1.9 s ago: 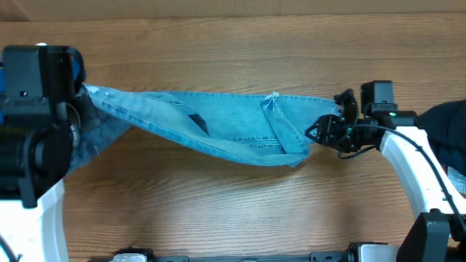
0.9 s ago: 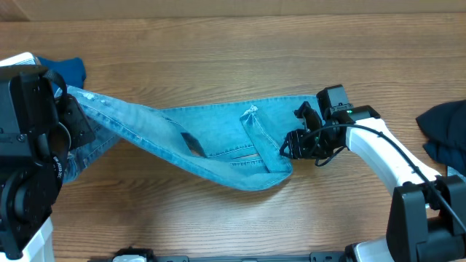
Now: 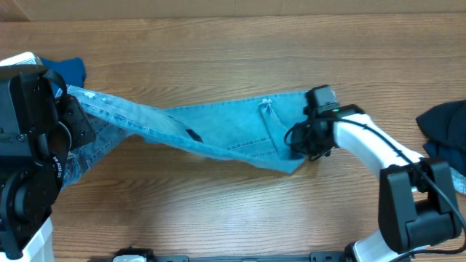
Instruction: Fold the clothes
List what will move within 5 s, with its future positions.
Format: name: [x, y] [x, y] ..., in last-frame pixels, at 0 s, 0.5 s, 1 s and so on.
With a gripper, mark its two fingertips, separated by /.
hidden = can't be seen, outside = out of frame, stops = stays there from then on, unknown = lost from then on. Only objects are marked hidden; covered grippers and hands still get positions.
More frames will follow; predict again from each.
light blue jeans: [185, 130] [181, 121] [183, 129] [183, 153] [187, 160] [193, 160] [198, 159] [208, 159] [213, 159] stops
robot's left gripper: [56, 112]/[59, 111] [57, 113]/[60, 112] [64, 115]/[69, 114] [65, 125]/[90, 119] [70, 123]/[95, 118] [70, 121]/[95, 116] [76, 116]/[99, 112] [73, 114]/[101, 109] [72, 108]/[103, 103] [84, 98]/[113, 94] [85, 97]/[114, 92]
robot's right gripper: [296, 147]/[296, 147] [301, 95]/[301, 95] [323, 120]/[326, 124] [319, 115]/[323, 119] [281, 107]/[298, 113] [287, 117]/[287, 117] [347, 94]/[347, 95] [362, 126]/[369, 135] [364, 104]/[375, 112] [288, 93]/[292, 94] [280, 112]/[283, 112]

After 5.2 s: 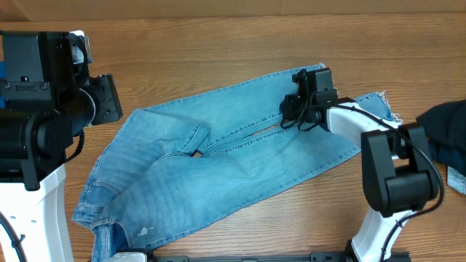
light blue jeans: [213, 159] [244, 152] [254, 151] [255, 151] [254, 149] [249, 138] [244, 127] [243, 125] [242, 122] stops
robot's left gripper: [87, 97]/[115, 92] [89, 101]/[117, 96] [102, 114]/[134, 109] [153, 132]/[166, 130] [164, 147]/[173, 146] [166, 92]/[176, 92] [152, 76]/[162, 75] [131, 95]/[145, 92] [135, 78]/[148, 75] [125, 43]/[144, 40] [124, 68]/[142, 64]
robot's right gripper: [281, 107]/[285, 108] [339, 91]/[342, 92] [345, 88]/[359, 95] [348, 46]/[364, 55] [346, 50]/[361, 58] [345, 58]/[357, 65] [343, 65]/[355, 73] [342, 66]/[354, 74] [342, 69]/[354, 77] [341, 71]/[353, 79] [341, 73]/[352, 81]

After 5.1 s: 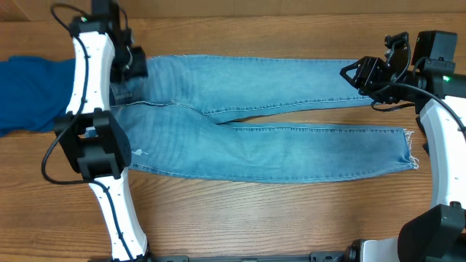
light blue jeans: [240, 120] [239, 119] [238, 119] [237, 118] [237, 118] [237, 118] [237, 118] [230, 121] [222, 125] [214, 130] [218, 129]
robot's left gripper: [131, 80]/[148, 76] [144, 83]/[160, 80] [137, 61]/[152, 58] [107, 37]/[126, 33] [110, 51]/[122, 49] [70, 111]/[100, 105] [99, 134]/[123, 127] [127, 150]/[135, 147] [129, 166]/[134, 163] [101, 178]/[107, 172] [125, 143]/[136, 138]
robot's right gripper: [340, 73]/[352, 82] [340, 73]/[352, 81] [340, 73]/[352, 82] [340, 78]/[353, 87] [341, 95]/[357, 105] [341, 96]/[358, 106] [340, 103]/[357, 113] [339, 110]/[356, 120] [340, 112]/[358, 123] [367, 111]/[392, 132] [335, 120]/[362, 138]

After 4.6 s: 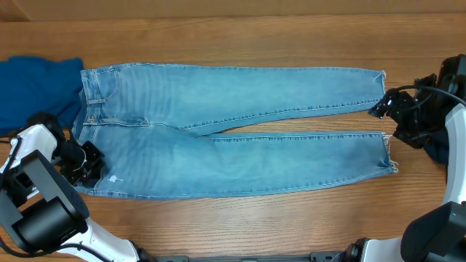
robot's left gripper: [101, 176]/[108, 169] [128, 138]/[140, 134] [117, 150]/[132, 145] [107, 149]/[121, 144] [86, 138]/[109, 130] [86, 139]/[109, 130] stops
robot's right gripper: [368, 113]/[393, 135] [341, 121]/[368, 142] [365, 146]/[388, 176] [358, 158]/[379, 188] [356, 166]/[371, 197] [340, 168]/[345, 189] [340, 160]/[345, 174] [358, 151]/[368, 169] [352, 147]/[358, 158] [358, 153]/[363, 161] [358, 158]/[368, 172]

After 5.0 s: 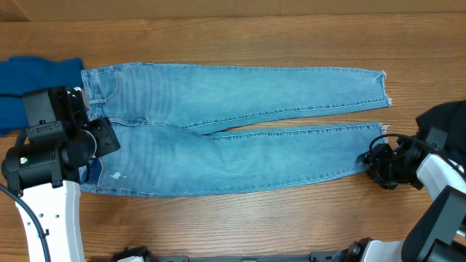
robot's left gripper: [88, 141]/[113, 132] [88, 141]/[112, 132] [93, 147]/[113, 141] [66, 176]/[94, 156] [78, 201]/[86, 175] [91, 203]/[98, 177] [88, 195]/[96, 173] [108, 183]/[108, 182] [78, 168]/[79, 165] [71, 171]/[71, 171] [56, 165]/[57, 165]
robot's right gripper: [358, 158]/[368, 172] [355, 158]/[360, 166] [356, 165]/[358, 168] [361, 141]/[363, 143] [360, 139]/[362, 141] [360, 139]/[362, 141] [360, 139]/[362, 141] [360, 139]/[362, 141] [372, 140]/[372, 141] [377, 150]/[377, 150] [384, 150]/[384, 150]

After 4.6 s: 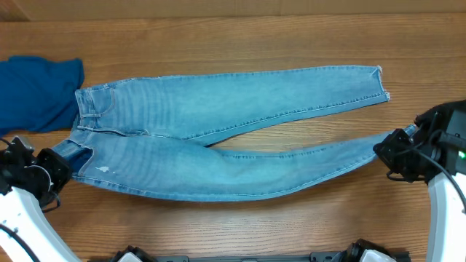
light blue jeans: [214, 135] [214, 127] [215, 119] [215, 115] [215, 115] [216, 114] [217, 114] [217, 113] [215, 112] stops
robot's left gripper: [66, 170]/[67, 169] [56, 159]/[56, 159] [72, 122]/[72, 122] [92, 103]/[92, 103] [90, 104]/[90, 104] [90, 104]/[90, 104] [90, 104]/[90, 104] [92, 107]/[92, 107] [86, 96]/[86, 96] [80, 83]/[81, 82] [68, 79]/[84, 62]
robot's right gripper: [379, 150]/[379, 150] [384, 146]/[384, 146] [374, 114]/[374, 114] [370, 101]/[370, 101] [369, 109]/[369, 109] [369, 123]/[369, 123] [369, 98]/[369, 98] [350, 66]/[350, 68] [360, 66]/[369, 95] [359, 79]/[375, 106] [364, 73]/[381, 100]

